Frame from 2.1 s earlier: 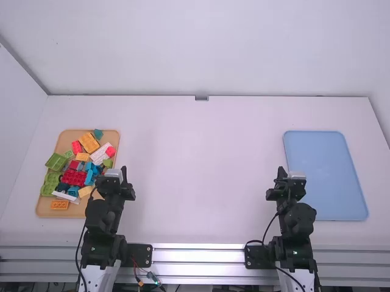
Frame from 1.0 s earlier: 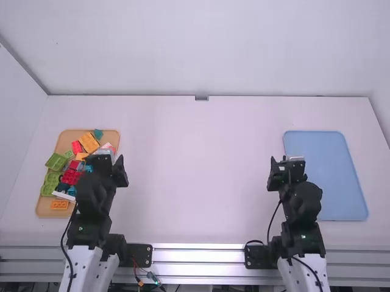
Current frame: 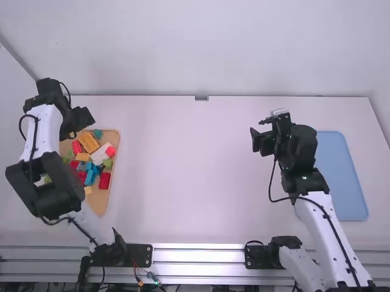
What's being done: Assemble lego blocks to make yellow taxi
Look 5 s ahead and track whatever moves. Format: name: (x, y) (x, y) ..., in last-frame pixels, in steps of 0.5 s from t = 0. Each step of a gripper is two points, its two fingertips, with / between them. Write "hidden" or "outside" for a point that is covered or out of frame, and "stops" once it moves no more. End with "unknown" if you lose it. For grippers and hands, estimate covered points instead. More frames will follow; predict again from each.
yellow wheeled lego car base: (89, 143) (89, 143) (89, 143) (89, 143) (91, 143) (91, 143) (91, 144) (116, 133) (142, 122) (181, 153) (202, 180)
robot's left gripper: (70, 133)/(90, 122) (76, 151)/(94, 139) (78, 146)/(94, 135) (84, 148)/(99, 139) (85, 149)/(102, 140) (86, 150)/(101, 140) (88, 150)/(100, 142) (88, 150)/(99, 143) (101, 130)/(114, 128) (188, 160)/(190, 171) (196, 176)/(195, 188)
robot's right gripper: (251, 129)/(276, 121) (235, 125)/(262, 114) (232, 123)/(260, 112) (233, 123)/(260, 112) (233, 123)/(260, 112) (233, 123)/(260, 112) (233, 123)/(260, 112) (233, 123)/(260, 112) (230, 124)/(257, 112) (247, 124)/(277, 118) (266, 127)/(299, 126)

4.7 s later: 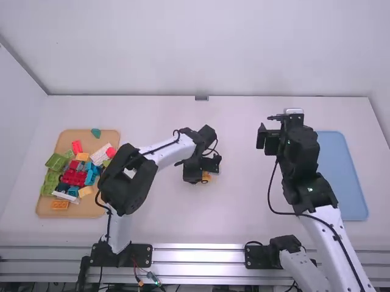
robot's left gripper: (195, 169)/(194, 182) (196, 178)/(196, 190) (197, 173)/(197, 195) (162, 131)/(176, 151) (82, 148)/(105, 137) (80, 150)/(98, 133) (76, 161)/(90, 142) (76, 164)/(87, 146) (80, 166)/(90, 150) (82, 163)/(90, 151) (83, 161)/(90, 149)
robot's right gripper: (262, 125)/(295, 123) (266, 126)/(298, 125) (259, 124)/(290, 122) (251, 125)/(282, 120) (247, 119)/(277, 114) (243, 119)/(272, 113) (243, 121)/(272, 115) (242, 122)/(271, 116) (241, 123)/(270, 117) (234, 126)/(262, 117) (233, 127)/(261, 117)

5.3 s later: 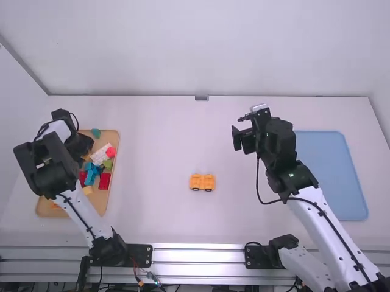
small yellow lego brick: (85, 156) (86, 156) (88, 156) (103, 154) (137, 149) (172, 144) (186, 142) (187, 140) (187, 139) (198, 143) (215, 150)
robot's left gripper: (83, 160)/(90, 149) (84, 159)/(89, 152) (86, 158)/(89, 154) (86, 150)/(90, 145) (130, 125)/(134, 126) (184, 141)/(184, 148) (191, 143)/(191, 149) (191, 141)/(192, 146) (191, 140)/(192, 146) (191, 137)/(192, 150) (184, 132)/(193, 147)
robot's right gripper: (233, 127)/(261, 117) (233, 127)/(261, 117) (233, 126)/(261, 117) (223, 122)/(250, 111) (204, 124)/(219, 106) (202, 144)/(202, 126) (196, 151)/(193, 132) (188, 147)/(187, 131) (186, 142)/(186, 134) (185, 141)/(185, 135) (211, 120)/(214, 118)

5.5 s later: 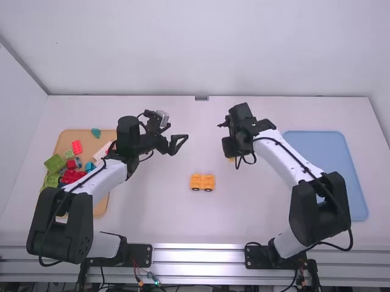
small yellow lego brick: (233, 158) (232, 166) (231, 175) (230, 181) stops
robot's left gripper: (171, 124)/(187, 135) (168, 122)/(186, 132) (168, 124)/(186, 133) (168, 124)/(186, 134) (168, 124)/(186, 134) (168, 124)/(186, 134) (164, 123)/(183, 133) (178, 140)/(187, 161) (195, 158)/(192, 182) stops
robot's right gripper: (227, 152)/(234, 151) (234, 173)/(240, 177) (235, 178)/(236, 185) (235, 180)/(235, 187) (234, 173)/(235, 193) (235, 168)/(242, 190) (245, 140)/(271, 140) (239, 160)/(240, 137) (238, 174)/(235, 149) (228, 186)/(226, 163) (231, 190)/(228, 176)

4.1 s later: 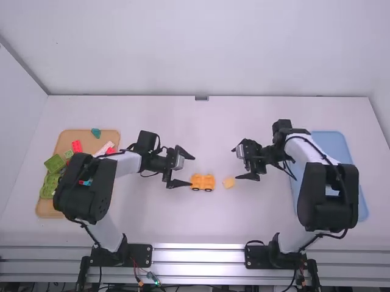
small yellow lego brick: (229, 183) (229, 183) (229, 183) (229, 182) (228, 181) (227, 180) (225, 174) (218, 174) (213, 175) (211, 178) (209, 180)
robot's left gripper: (195, 159)/(192, 184) (196, 160)/(193, 185) (196, 159)/(193, 183) (196, 159)/(194, 183) (196, 159)/(194, 183) (196, 160)/(194, 183) (199, 169)/(197, 192) (205, 174)/(203, 196) (204, 177)/(204, 190) stops
robot's right gripper: (235, 177)/(232, 152) (229, 189)/(226, 166) (230, 188)/(227, 174) (229, 187)/(228, 176) (229, 186)/(228, 177) (227, 184)/(226, 180) (225, 175)/(224, 169) (217, 177)/(216, 170) (210, 179)/(211, 173) (212, 182)/(213, 176) (209, 184)/(209, 178)

